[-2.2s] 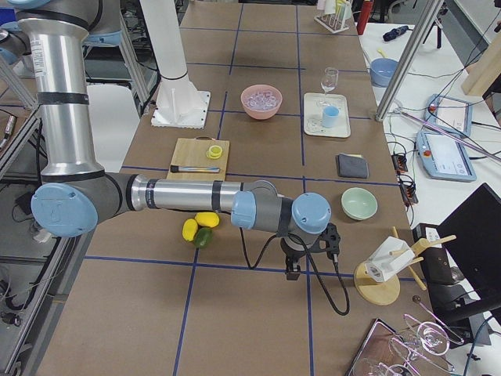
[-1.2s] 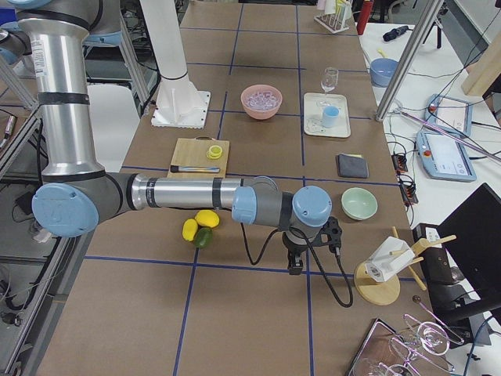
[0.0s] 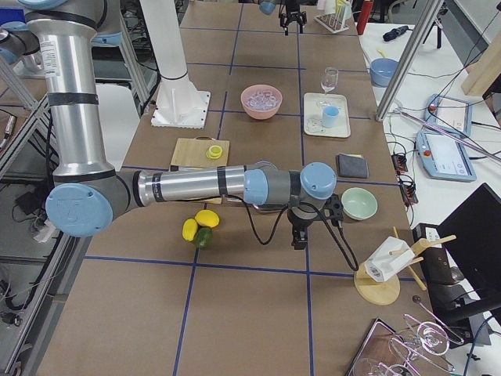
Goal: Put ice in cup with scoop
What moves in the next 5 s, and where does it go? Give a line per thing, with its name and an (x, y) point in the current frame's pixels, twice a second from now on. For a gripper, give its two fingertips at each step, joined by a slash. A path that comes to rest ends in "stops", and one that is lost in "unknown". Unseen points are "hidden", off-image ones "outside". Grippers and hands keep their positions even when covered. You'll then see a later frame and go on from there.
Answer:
metal scoop: (265, 201) (265, 201) (265, 201) (265, 201) (265, 201) (265, 201) (265, 202) (265, 204) (272, 192) (280, 179) (281, 170)
robot's left gripper: (300, 35)/(287, 37) (299, 44)/(284, 46) stops
robot's right gripper: (291, 216)/(294, 243) (283, 189)/(283, 212) (269, 183)/(267, 203) (251, 185)/(249, 205) (241, 190)/(239, 208) (239, 192)/(237, 208) (238, 199)/(236, 210) (237, 202)/(237, 207) (242, 196)/(242, 200) (252, 183)/(252, 188) (255, 181)/(256, 186)

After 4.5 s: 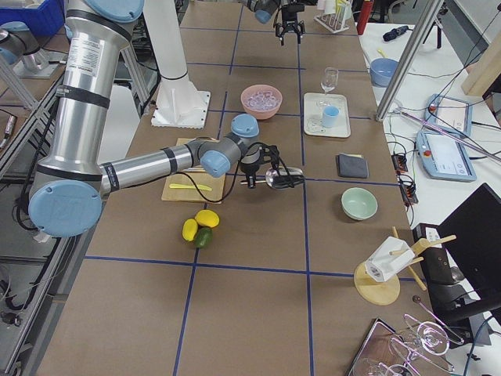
metal scoop: (280, 179) (281, 170) (282, 161) (286, 145) (292, 127) (281, 117) (267, 108) (263, 105) (263, 103) (263, 100) (262, 98)
robot's left gripper: (298, 45)/(283, 46) (298, 44)/(283, 46) (298, 43)/(282, 45) (297, 44)/(282, 45) (284, 61)/(268, 60) (272, 82)/(257, 81) (266, 90)/(250, 88) (265, 94)/(249, 92) stops
robot's right gripper: (252, 183)/(252, 187) (255, 181)/(256, 186) (259, 179)/(262, 182) (271, 166)/(275, 168) (277, 145)/(281, 147) (264, 132)/(268, 134) (260, 124)/(265, 125) (261, 124)/(266, 124) (259, 123)/(264, 123) (261, 114)/(266, 114) (261, 107)/(266, 107)

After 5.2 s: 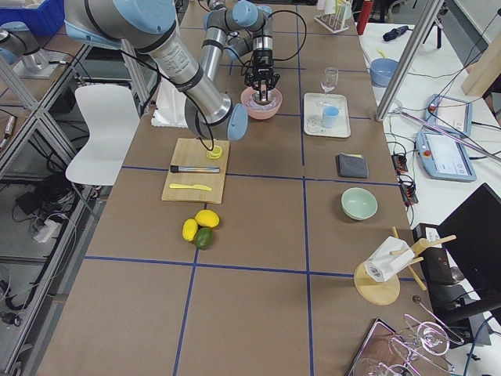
metal scoop: (262, 96) (261, 97) (260, 98) (259, 99) (259, 99) (260, 99) (261, 99) (263, 100) (265, 102) (265, 105) (266, 108)
robot's right gripper: (261, 103)/(266, 102) (260, 99)/(265, 100) (258, 101)/(263, 102) (257, 101)/(262, 102) (258, 102)/(263, 102) (259, 102)/(264, 102) (260, 102)/(265, 102) (262, 106)/(267, 106) (264, 114)/(268, 113) (265, 121)/(269, 121) (266, 127)/(270, 126)

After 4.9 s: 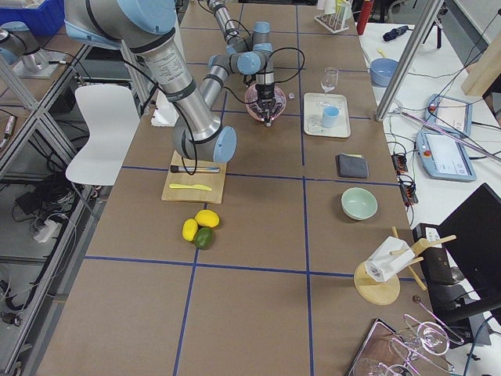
metal scoop: (266, 108) (267, 109) (268, 109) (269, 107) (271, 105) (273, 102) (276, 100) (278, 97) (283, 93) (291, 87) (300, 82)
robot's left gripper: (265, 94)/(249, 93) (265, 94)/(249, 93) (266, 94)/(249, 93) (266, 93)/(249, 92) (266, 93)/(249, 92) (266, 92)/(250, 91) (268, 91)/(252, 90) (273, 86)/(257, 86) (279, 77)/(264, 79) (293, 63)/(278, 66) (304, 46)/(290, 52)
robot's right gripper: (266, 126)/(270, 126) (267, 128)/(271, 128) (267, 125)/(272, 125) (268, 122)/(272, 122) (268, 119)/(273, 119) (269, 118)/(274, 118) (270, 116)/(274, 117) (270, 111)/(275, 112) (274, 107)/(279, 107) (278, 101)/(282, 102) (282, 98)/(287, 99)

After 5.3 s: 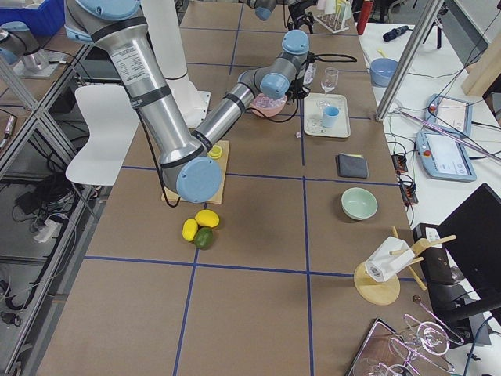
metal scoop: (307, 78) (313, 86) (320, 93) (323, 97) (326, 101) (329, 105) (326, 108) (324, 111) (321, 112) stops
robot's left gripper: (311, 35)/(298, 42) (313, 26)/(301, 34) (311, 21)/(301, 29) stops
robot's right gripper: (289, 99)/(293, 100) (294, 104)/(298, 107) (297, 109)/(301, 112) (302, 112)/(305, 115) (304, 113)/(307, 116) (306, 115)/(309, 118) (304, 119)/(307, 121) (303, 118)/(306, 121) (302, 117)/(306, 119) stops

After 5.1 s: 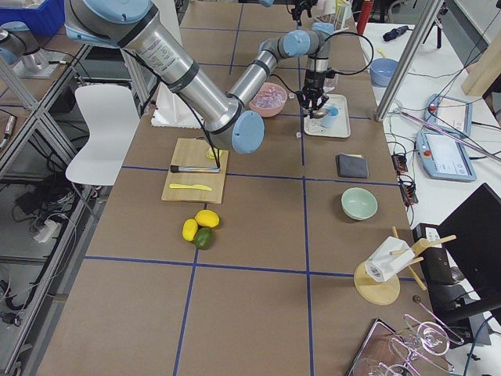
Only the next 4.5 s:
metal scoop: (319, 112) (321, 110) (324, 108) (329, 114) (334, 126) (338, 156) (331, 179) (315, 194) (298, 208) (283, 201)
robot's left gripper: (309, 19)/(300, 27) (309, 18)/(300, 26) (309, 18)/(300, 26) (308, 16)/(299, 24) (304, 11)/(298, 18) (299, 7)/(294, 14) (293, 2)/(289, 10) outside/(285, 2) stops
robot's right gripper: (306, 117)/(310, 119) (308, 115)/(312, 117) (311, 114)/(316, 114) (314, 113)/(319, 114) (316, 128)/(321, 130) (314, 162)/(317, 166) (297, 185)/(299, 190) (277, 206)/(278, 211) (268, 205)/(267, 210) (255, 194)/(254, 199)

